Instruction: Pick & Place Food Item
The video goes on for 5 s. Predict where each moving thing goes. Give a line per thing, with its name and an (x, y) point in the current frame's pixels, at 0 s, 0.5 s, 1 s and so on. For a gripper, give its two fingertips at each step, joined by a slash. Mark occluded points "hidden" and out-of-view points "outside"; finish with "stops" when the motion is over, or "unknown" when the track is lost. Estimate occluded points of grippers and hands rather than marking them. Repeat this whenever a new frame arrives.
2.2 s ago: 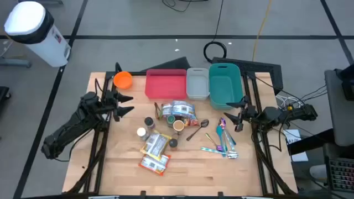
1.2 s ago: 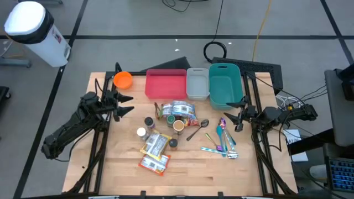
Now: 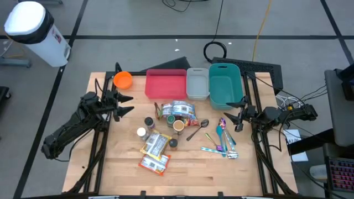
robot's left gripper: (134, 99)/(135, 107) (134, 99)/(135, 107) (111, 79)/(110, 91) (137, 74)/(135, 83) (150, 74)/(150, 81) (157, 85)/(155, 93) (149, 98)/(149, 109) (146, 103)/(147, 114) (147, 102)/(153, 110) (150, 105)/(158, 110) (152, 103)/(160, 108)

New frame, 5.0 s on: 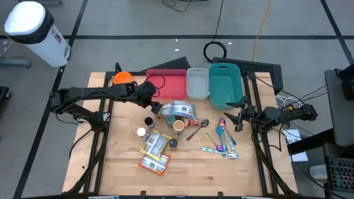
small hot sauce bottle: (158, 112) (158, 112) (158, 112) (158, 112) (156, 108) (153, 92) (152, 81) (152, 79) stops
robot's left gripper: (152, 103)/(160, 108) (149, 101)/(159, 105) (151, 104)/(160, 109) (154, 105)/(157, 107) (156, 106)/(156, 106) (153, 81)/(154, 81) (152, 71)/(152, 71) (152, 72)/(152, 72) (150, 71)/(150, 71) (148, 69)/(152, 71) (148, 73)/(152, 76)

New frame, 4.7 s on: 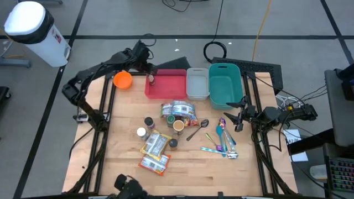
robot's left gripper: (147, 67)/(152, 69) (149, 80)/(152, 85) (148, 118)/(146, 126) (154, 120)/(154, 127) (146, 114)/(150, 125) (144, 112)/(150, 122) (145, 114)/(150, 124) stops

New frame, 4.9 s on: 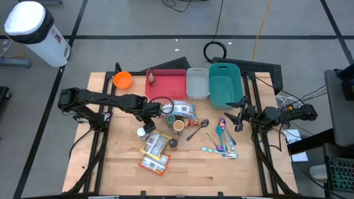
robot's left gripper: (144, 115)/(149, 125) (145, 115)/(148, 121) (149, 89)/(152, 95) (150, 70)/(155, 76) (155, 71)/(159, 76) (154, 72)/(160, 78) (156, 69)/(161, 76) (152, 60)/(158, 67) (148, 69)/(152, 78) (146, 96)/(146, 108) (139, 107)/(138, 119)

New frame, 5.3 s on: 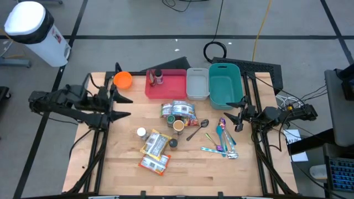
robot's left gripper: (135, 102)/(133, 114) (147, 114)/(146, 125) (142, 123)/(142, 133) (140, 125)/(141, 135) (140, 125)/(141, 135) (141, 125)/(142, 135) (140, 127)/(140, 140) (137, 124)/(142, 136) (140, 123)/(145, 134) (134, 129)/(140, 140) (133, 128)/(138, 137)

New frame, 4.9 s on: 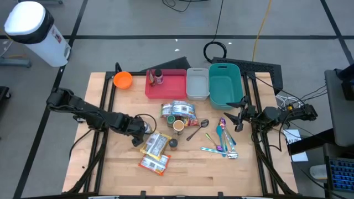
white-lidded spice jar: (144, 128) (145, 127) (159, 125) (170, 124) (177, 125) (179, 124) (179, 124) (180, 124) (188, 119) (198, 111) (193, 110)
robot's left gripper: (133, 127)/(139, 137) (137, 128)/(140, 134) (153, 123)/(155, 130) (170, 127)/(170, 135) (173, 123)/(173, 131) (174, 122)/(174, 130) (174, 122)/(174, 130) (174, 122)/(174, 130) (167, 116)/(166, 127) (168, 99)/(170, 111) (175, 101)/(175, 114)
robot's right gripper: (224, 114)/(226, 105) (224, 114)/(226, 105) (224, 114)/(226, 105) (232, 111)/(231, 103) (228, 115)/(226, 106) (194, 130)/(194, 115) (183, 131)/(184, 117) (183, 127)/(184, 120) (193, 121)/(193, 114) (203, 113)/(203, 106) (195, 116)/(195, 108)

